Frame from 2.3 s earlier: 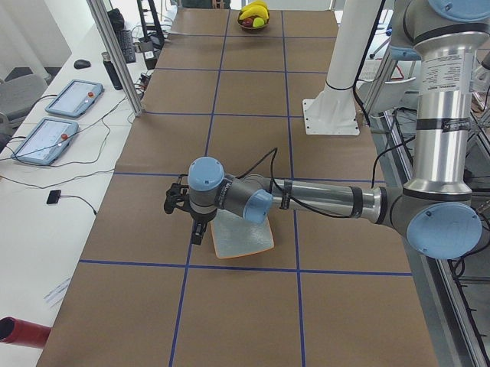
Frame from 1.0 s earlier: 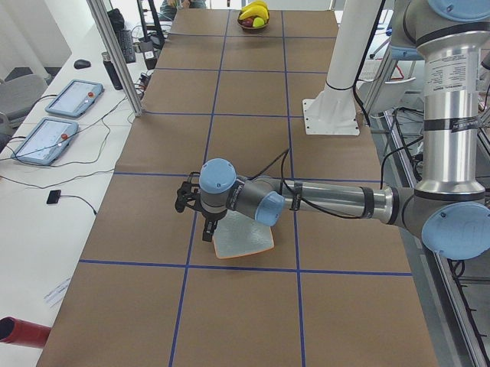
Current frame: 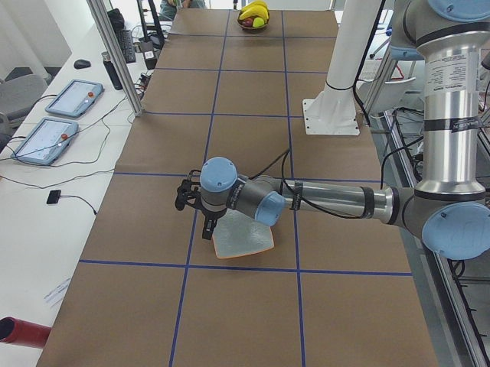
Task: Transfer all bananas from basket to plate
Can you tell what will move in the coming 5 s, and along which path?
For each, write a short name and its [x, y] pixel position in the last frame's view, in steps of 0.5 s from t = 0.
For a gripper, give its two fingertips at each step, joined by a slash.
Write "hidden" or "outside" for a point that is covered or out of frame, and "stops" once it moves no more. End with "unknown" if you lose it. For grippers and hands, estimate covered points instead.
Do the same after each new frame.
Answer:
robot's right gripper: [235, 7]/[235, 3] outside outside [253, 2]/outside [256, 1]/outside [258, 2]/outside stops

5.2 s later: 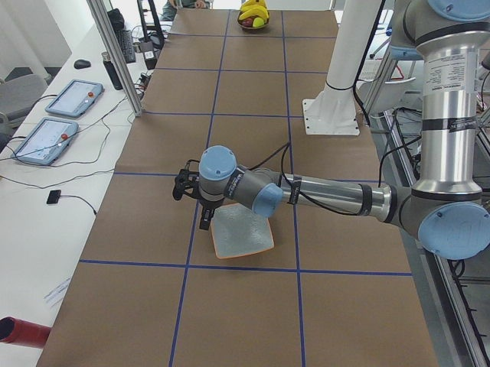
yellow banana: [253, 3] hidden hidden hidden [216, 9] [202, 23] [207, 48] [215, 71] [219, 74] [223, 76] [226, 78]
robot's left gripper: [206, 224]/[212, 199] [205, 223]/[212, 198] [203, 220]/[209, 195] [191, 197]/[194, 173] [186, 164]/[186, 142] [190, 138]/[188, 117] [196, 118]/[191, 98] [194, 103]/[188, 83] [201, 97]/[197, 76] [209, 91]/[206, 71] [216, 88]/[214, 69]
robot's right gripper: [257, 1]/outside outside outside outside [217, 6]/[218, 6] [205, 24]/[205, 23] [207, 52]/[208, 52] [219, 68]/[219, 70] [226, 75]/[226, 77] stops

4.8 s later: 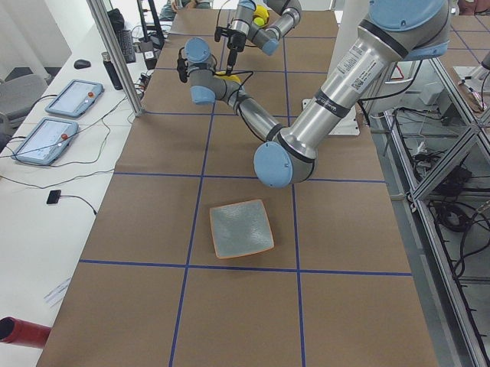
yellow banana: [226, 78] [226, 79] [226, 79] [227, 86] [229, 109] [229, 138] [228, 178] [233, 200] [239, 214] [237, 220] [236, 226]
robot's left gripper: [213, 89]/[211, 69] [217, 86]/[215, 69] [218, 84]/[216, 71] [219, 82]/[217, 74] [225, 102]/[223, 93] [230, 142]/[226, 134] [227, 182]/[222, 174] [233, 208]/[229, 200] [236, 222]/[231, 214] [234, 234]/[229, 226] [236, 239]/[226, 221]
robot's right gripper: [227, 76]/[226, 78] [227, 76]/[226, 79] [228, 76]/[227, 79] [230, 71]/[229, 77] [235, 59]/[234, 66] [226, 56]/[226, 60] [217, 56]/[219, 56] [213, 53]/[215, 52] [211, 52]/[213, 50] stops

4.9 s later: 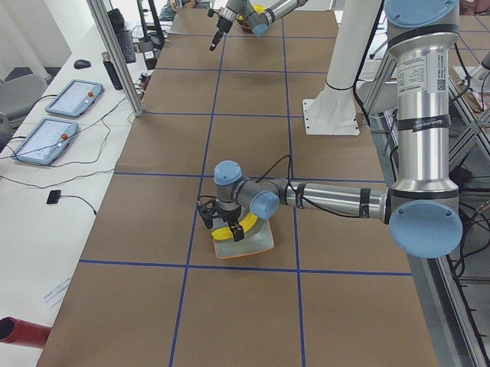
robot's left gripper: [236, 240]/[227, 222] [232, 231]/[223, 212] [221, 206]/[214, 187] [216, 192]/[210, 173] [215, 191]/[208, 171] [214, 191]/[208, 171] [214, 190]/[208, 170] [214, 189]/[208, 169] [212, 189]/[207, 169] [208, 190]/[204, 169] [208, 190]/[204, 169]
robot's right gripper: [211, 51]/[212, 49] [208, 39]/[210, 38] [218, 23]/[220, 20] [235, 7]/[235, 1] [245, 1]/outside [247, 3]/outside [246, 4]/outside [246, 6]/[249, 1] [246, 9]/[248, 5] stops

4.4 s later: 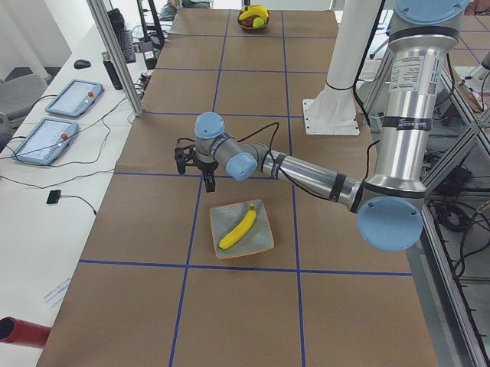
yellow banana: [255, 11] [255, 11] [255, 10] [253, 8] [250, 6] hidden hidden [226, 4] [224, 13] [221, 28] [218, 43]
robot's left gripper: [208, 190]/[204, 169] [208, 190]/[204, 169] [208, 190]/[204, 169] [208, 190]/[204, 169] [208, 189]/[204, 169] [208, 189]/[204, 169] [206, 188]/[203, 167] [194, 176]/[191, 156] [188, 150]/[184, 130] [192, 133]/[187, 113] [194, 125]/[189, 105]
robot's right gripper: [246, 10]/[248, 6] [247, 11]/[249, 6] [247, 11]/[249, 7] [247, 11]/[248, 8] [242, 7]/[243, 4] outside outside [221, 2]/[223, 1] [208, 13]/[210, 14] [207, 26]/[208, 26] [205, 41]/[208, 40]

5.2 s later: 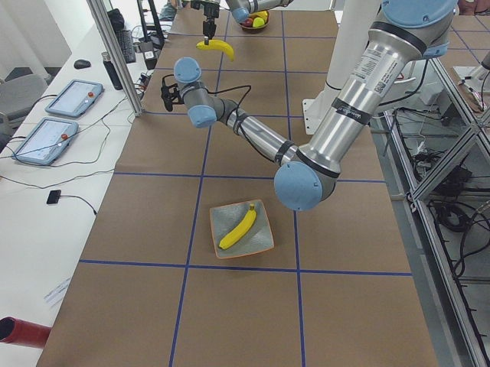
yellow banana: [217, 48] [224, 54] [231, 59] [236, 64] [237, 64] [238, 64] [239, 64] [239, 65] [240, 65] [240, 65] [229, 93]
robot's left gripper: [197, 120]/[193, 100] [212, 106]/[209, 86] [227, 89]/[228, 69] [235, 80]/[238, 60] [243, 74]/[247, 54] [245, 71]/[249, 52] [245, 73]/[250, 53] [246, 70]/[250, 52] [248, 65]/[250, 56] [247, 66]/[249, 57] [237, 90]/[239, 81]
robot's right gripper: [207, 45]/[209, 46] [216, 54]/[218, 56] [222, 60]/[224, 62] [223, 61]/[226, 63] [224, 62]/[227, 64] [226, 62]/[228, 64] [227, 62]/[230, 64] [228, 62]/[231, 64] [228, 61]/[231, 64] [227, 53]/[232, 59] [223, 43]/[228, 49]

